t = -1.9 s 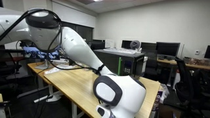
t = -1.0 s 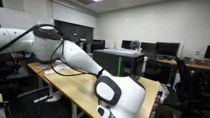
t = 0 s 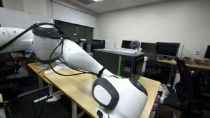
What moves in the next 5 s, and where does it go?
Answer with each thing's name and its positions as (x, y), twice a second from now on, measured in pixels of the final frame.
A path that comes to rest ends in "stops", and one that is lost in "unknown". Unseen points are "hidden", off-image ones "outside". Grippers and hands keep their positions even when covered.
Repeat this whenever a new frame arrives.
light wooden standing desk: (103, 90) (103, 88) (103, 87) (103, 87) (103, 87) (103, 87) (103, 87) (103, 87) (103, 84) stops
black microwave: (119, 66) (119, 64) (119, 63) (119, 63) (119, 63) (119, 63) (119, 63) (119, 62) (119, 60) stops

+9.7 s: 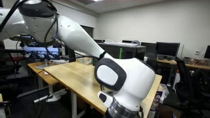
light wooden standing desk: (103, 84) (103, 84) (103, 83) (103, 81) (103, 79) (103, 78) (103, 79) (103, 81) stops
black microwave: (119, 59) (119, 59) (120, 58) (120, 57) (120, 55) (120, 54) (120, 55) (120, 57) stops
clear plastic storage box: (86, 56) (86, 56) (86, 56) (86, 54) (86, 53) (86, 52) (86, 53) (86, 55) stops

